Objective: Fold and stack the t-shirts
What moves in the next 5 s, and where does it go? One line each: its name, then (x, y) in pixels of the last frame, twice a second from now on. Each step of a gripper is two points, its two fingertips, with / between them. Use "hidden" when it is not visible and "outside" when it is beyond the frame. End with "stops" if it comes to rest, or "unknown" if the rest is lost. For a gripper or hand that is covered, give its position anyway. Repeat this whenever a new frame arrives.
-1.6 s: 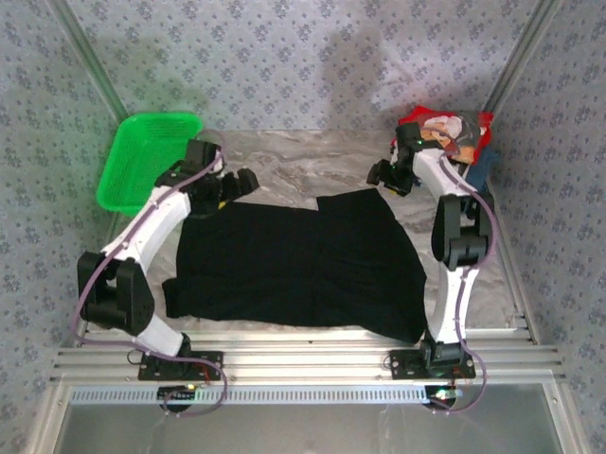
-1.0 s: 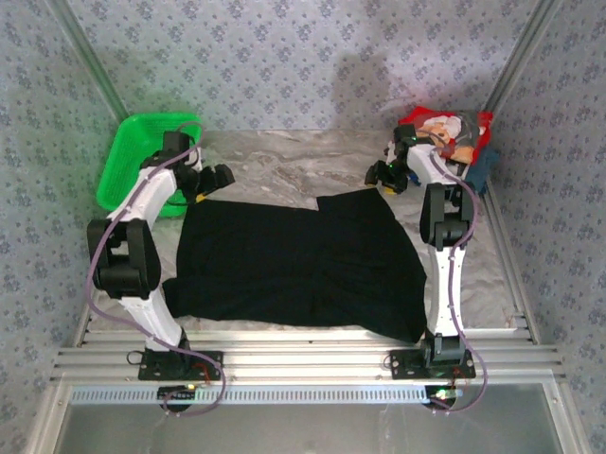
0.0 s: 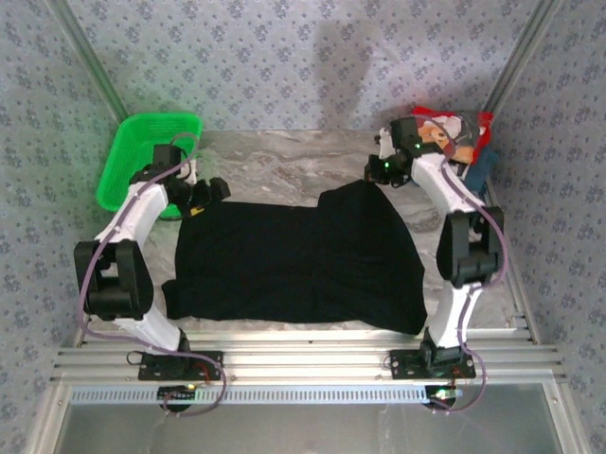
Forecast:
black t-shirt: (303, 260) (300, 265) (296, 270) (295, 270) (295, 270) (296, 270) (299, 268) (304, 268) stops
robot's left gripper: (203, 208)/(227, 195) (205, 242)/(227, 227) (205, 244)/(227, 229) (205, 241)/(227, 227) (204, 241)/(227, 227) (186, 211)/(210, 199) (194, 212)/(216, 201) (206, 196)/(228, 188) (206, 197)/(223, 192) (213, 194)/(218, 193) (213, 187)/(213, 187)
robot's right gripper: (366, 177)/(367, 177) (350, 270)/(354, 270) (359, 239)/(375, 244) (359, 251)/(371, 255) (362, 256)/(367, 257) (371, 243)/(371, 243) (408, 225)/(408, 225) (417, 218)/(418, 218) (410, 215)/(411, 216) (408, 218)/(409, 218) (408, 210)/(408, 211)

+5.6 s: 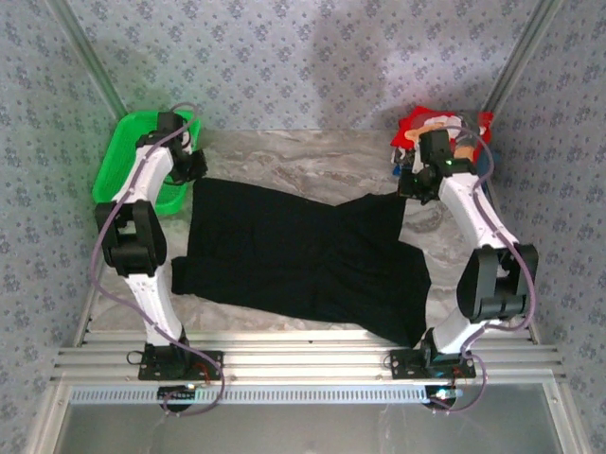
black t-shirt: (301, 256) (302, 255) (302, 262) (302, 268) (304, 277) (305, 279) stops
robot's left gripper: (200, 175)/(200, 175) (198, 180)/(198, 180) (195, 179)/(195, 179) (190, 200)/(190, 200) (183, 224)/(183, 224) (185, 245)/(185, 245) (181, 256)/(190, 252) (219, 208)/(238, 201) (235, 219)/(254, 214) (213, 205)/(240, 201) (201, 209)/(230, 206)
robot's right gripper: (406, 190)/(407, 190) (406, 173)/(407, 173) (387, 168)/(388, 168) (398, 227)/(399, 227) (406, 266)/(407, 266) (412, 286)/(412, 286) (409, 293)/(422, 299) (364, 248)/(382, 254) (357, 245)/(370, 247) (360, 258)/(368, 259) (359, 253)/(360, 253)

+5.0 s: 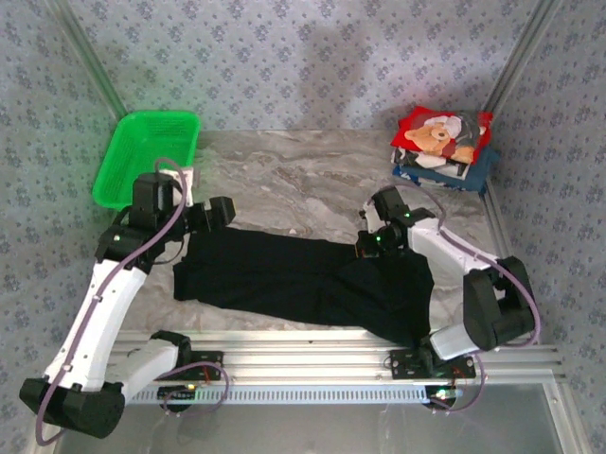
black t-shirt: (308, 282) (308, 282) (308, 282) (304, 274) (286, 233) (277, 227) (277, 227) (280, 227) (286, 225) (313, 218) (319, 217)
robot's left gripper: (201, 209)/(230, 205) (208, 219)/(237, 215) (230, 227)/(257, 225) (232, 239)/(252, 235) (219, 239)/(237, 232) (211, 260)/(233, 251) (188, 263)/(211, 250) (183, 271)/(204, 257) (189, 272)/(210, 258) (214, 275)/(232, 264) (231, 281)/(248, 267)
robot's right gripper: (359, 253)/(360, 253) (333, 289)/(334, 289) (339, 279)/(354, 281) (378, 291)/(390, 297) (350, 204)/(361, 210) (328, 160)/(339, 169) (280, 240)/(296, 245) (270, 261)/(285, 266) (283, 244)/(298, 250) (327, 225)/(343, 230) (325, 244)/(342, 254)

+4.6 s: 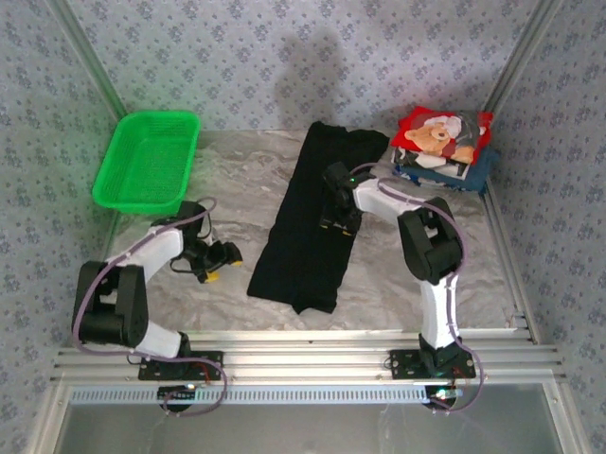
black t-shirt: (319, 217) (319, 217) (319, 217) (319, 217) (323, 219) (325, 222) (327, 216) (328, 213) (328, 206) (328, 201) (329, 197)
robot's left gripper: (219, 276)/(238, 263) (235, 284)/(253, 270) (244, 292)/(261, 279) (246, 292)/(260, 281) (255, 288)/(257, 287) (257, 284)/(258, 283) (255, 271)/(255, 271) (258, 259)/(258, 259) (264, 226)/(264, 226) (277, 204)/(277, 204) (287, 187)/(287, 187)
robot's right gripper: (327, 225)/(344, 231) (335, 272)/(350, 284) (335, 300)/(346, 314) (323, 302)/(328, 307) (322, 311)/(324, 313) (328, 319)/(329, 319) (344, 301)/(346, 303) (352, 294)/(353, 294) (352, 264)/(353, 265) (361, 244)/(362, 245) (364, 222)/(365, 222)

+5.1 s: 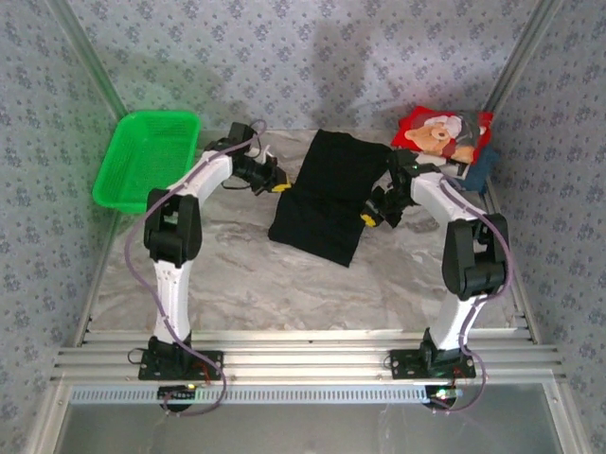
robot's left gripper: (288, 186)/(288, 186) (293, 179)/(295, 177) (287, 158)/(299, 148) (301, 209)/(302, 208) (303, 229)/(303, 229) (304, 232)/(304, 232) (305, 233)/(305, 233) (330, 222)/(330, 222) (336, 243)/(336, 243) (326, 254)/(326, 254) (323, 258)/(323, 258)
robot's right gripper: (365, 221)/(365, 221) (366, 214)/(367, 215) (372, 174)/(379, 182) (340, 212)/(341, 212) (336, 211)/(336, 212) (353, 178)/(353, 178) (366, 178)/(367, 179) (366, 208)/(367, 209) (372, 195)/(374, 198) (370, 182)/(372, 187) (381, 193)/(384, 201)

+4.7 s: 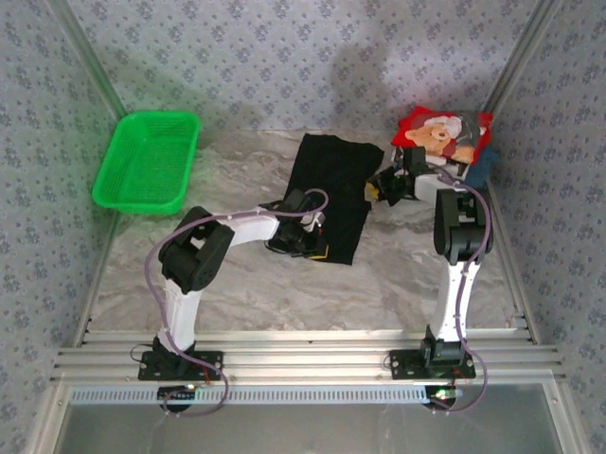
black t-shirt: (326, 198) (325, 199) (324, 201) (324, 201) (323, 205) (323, 207) (324, 199) (324, 194) (324, 194) (323, 203) (320, 219)
robot's left gripper: (324, 257)/(324, 257) (322, 260)/(322, 260) (320, 261)/(320, 261) (320, 262)/(320, 262) (317, 265)/(317, 265) (315, 263)/(315, 263) (306, 277)/(306, 277) (276, 235)/(290, 229) (265, 245)/(276, 233) (279, 250)/(290, 238) (287, 242)/(287, 242)
robot's right gripper: (369, 185)/(371, 190) (372, 205)/(375, 214) (364, 206)/(365, 212) (363, 198)/(363, 198) (379, 185)/(380, 194) (340, 219)/(343, 223) (349, 191)/(352, 197) (351, 202)/(360, 213) (353, 242)/(367, 254) (348, 242)/(360, 253) (351, 246)/(352, 246)

